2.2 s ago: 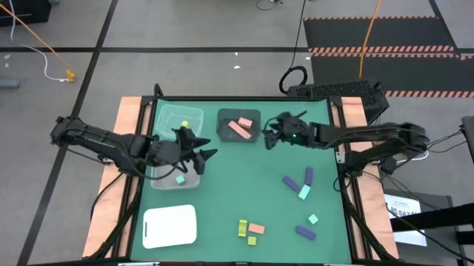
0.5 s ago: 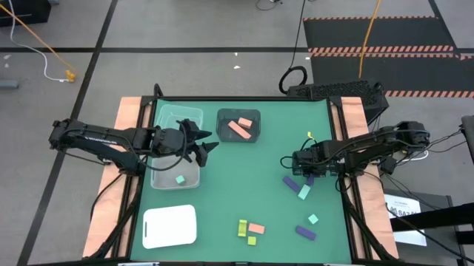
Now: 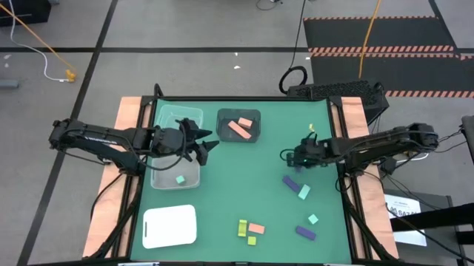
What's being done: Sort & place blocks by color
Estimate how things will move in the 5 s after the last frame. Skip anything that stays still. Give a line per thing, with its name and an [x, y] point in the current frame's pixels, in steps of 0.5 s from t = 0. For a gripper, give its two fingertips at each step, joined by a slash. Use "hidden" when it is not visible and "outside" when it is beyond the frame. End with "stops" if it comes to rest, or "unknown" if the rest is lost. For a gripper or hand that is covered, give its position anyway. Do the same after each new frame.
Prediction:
purple rectangular block: [298, 164] [268, 131] [261, 116] [238, 117] [235, 119] [230, 123] [221, 141] [202, 190] hidden hidden hidden
robot's left gripper: [213, 132]/[219, 141] [218, 121]/[224, 133] [235, 122]/[241, 137] [233, 114]/[242, 127] [235, 116]/[238, 120] [233, 117]/[235, 120] [225, 135]/[227, 138] [204, 195]/[205, 196] [175, 224]/[177, 226] [162, 234]/[168, 237] [159, 233]/[168, 239]
robot's right gripper: [292, 162]/[295, 162] [267, 129]/[268, 128] [260, 114]/[260, 114] [238, 116]/[238, 115] [234, 118]/[234, 117] [237, 125]/[238, 119] [258, 142]/[262, 136] [267, 166]/[270, 162] [273, 169]/[271, 167] [281, 180]/[284, 174] [297, 180]/[303, 174]

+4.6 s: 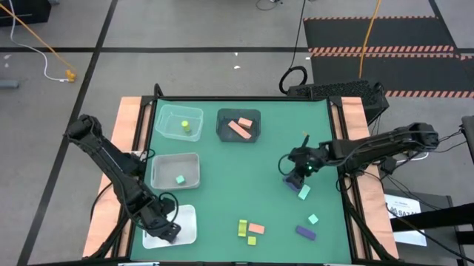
purple rectangular block: [291, 184] [291, 184] [291, 184] [290, 184] [278, 175] [268, 150] [262, 124] [246, 116] [236, 116] stops
robot's left gripper: [160, 234]/[167, 239] [159, 233]/[168, 239] [159, 233]/[168, 239] [159, 233]/[168, 239] [174, 225]/[182, 229] [205, 158]/[211, 166] [219, 122]/[227, 133] [231, 121]/[238, 133] [230, 116]/[238, 127] [232, 118]/[235, 121] [233, 119]/[235, 122]
robot's right gripper: [286, 180]/[290, 174] [295, 181]/[301, 175] [289, 187]/[294, 181] [290, 185]/[293, 182] [282, 183]/[284, 180] [261, 155]/[262, 152] [266, 123]/[267, 121] [240, 116]/[241, 115] [234, 120]/[235, 119] [234, 120]/[235, 119] [231, 127]/[233, 122]

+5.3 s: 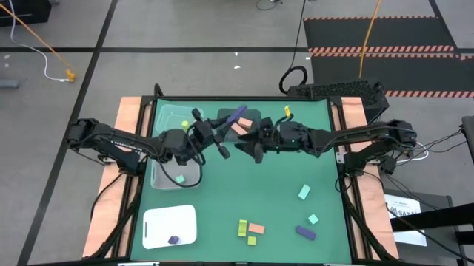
purple rectangular block: [236, 115] [236, 132] [237, 149] [226, 171] [199, 200] [171, 228] [180, 222] stops
robot's left gripper: [232, 117]/[234, 120] [232, 126]/[234, 129] [234, 142]/[236, 145] [224, 185]/[225, 187] [183, 230]/[184, 231] [162, 231]/[166, 233] [156, 231]/[165, 235] [155, 226]/[163, 229] [150, 203]/[157, 209] [148, 190]/[154, 197] [153, 198]/[161, 202]
robot's right gripper: [235, 144]/[238, 137] [254, 161]/[260, 153] [251, 161]/[255, 156] [257, 168]/[255, 164] [279, 194]/[276, 187] [301, 203]/[304, 196] [297, 200]/[302, 195] [302, 186]/[312, 187] [288, 190]/[297, 190] [269, 177]/[269, 171] [282, 174]/[281, 160]

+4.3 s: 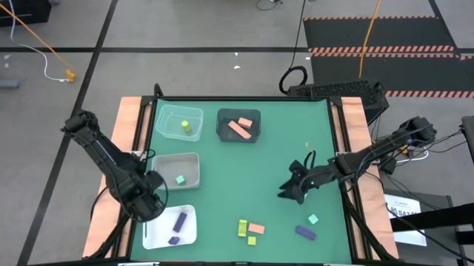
teal rectangular block: [304, 192] [304, 192] [304, 192] [304, 192] hidden hidden [283, 173] [266, 143] [245, 130] [230, 129] [230, 132]
robot's left gripper: [147, 191]/[153, 198] [151, 194]/[158, 200] [156, 198]/[164, 201] [157, 197]/[166, 200] [157, 197]/[166, 200] [160, 195]/[168, 197] [187, 179]/[193, 183] [218, 144]/[222, 150] [226, 123]/[231, 130] [230, 128]/[234, 134] [233, 130]/[235, 132]
robot's right gripper: [277, 194]/[279, 188] [270, 170]/[269, 158] [304, 183]/[299, 171] [305, 192]/[297, 182] [307, 196]/[299, 187] [302, 195]/[300, 190] [278, 174]/[279, 169] [262, 137]/[265, 133] [243, 131]/[248, 126] [232, 130]/[236, 125] [231, 135]/[234, 129]

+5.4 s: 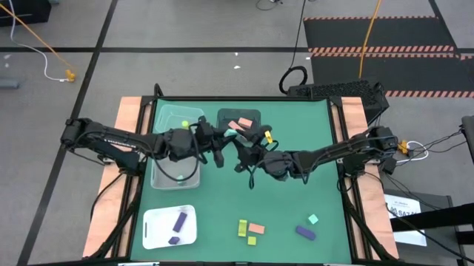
teal rectangular block: [230, 133] [234, 134] [236, 137] [217, 151] hidden hidden hidden hidden hidden hidden [172, 177]
robot's left gripper: [234, 131]/[236, 134] [235, 129]/[237, 132] [236, 135]/[237, 138] [227, 148]/[229, 150] [179, 165]/[181, 167] [167, 167]/[171, 170] [170, 168]/[177, 173] [216, 188]/[217, 197] [235, 203]/[234, 212] [241, 211]/[240, 220] [241, 214]/[240, 224]
robot's right gripper: [233, 136]/[237, 129] [247, 140]/[256, 131] [243, 158]/[252, 148] [246, 165]/[253, 157] [241, 171]/[247, 162] [270, 196]/[275, 188] [267, 203]/[269, 193] [269, 211]/[269, 200] [278, 226]/[278, 215] stops

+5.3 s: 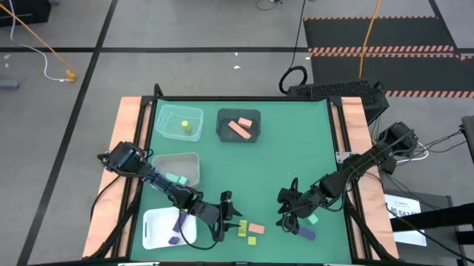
yellow arch block: [242, 228] [242, 228] [243, 228] [245, 202] [247, 176] [244, 152] [240, 138] hidden hidden [180, 127] hidden
robot's left gripper: [241, 216]/[240, 226] [245, 217]/[244, 227] [244, 220]/[244, 225] [246, 221]/[246, 223] [250, 176]/[250, 179] [242, 145]/[243, 147] [225, 120]/[227, 122] [185, 110]/[187, 111] [175, 110]/[177, 111] [175, 110]/[182, 115] [191, 114]/[199, 118]
robot's right gripper: [276, 224]/[278, 214] [274, 222]/[277, 212] [274, 222]/[277, 211] [275, 222]/[277, 211] [270, 212]/[273, 201] [262, 191]/[266, 178] [257, 170]/[263, 160] [257, 152]/[265, 146] [254, 147]/[262, 142] [252, 174]/[257, 166] [262, 203]/[263, 192]

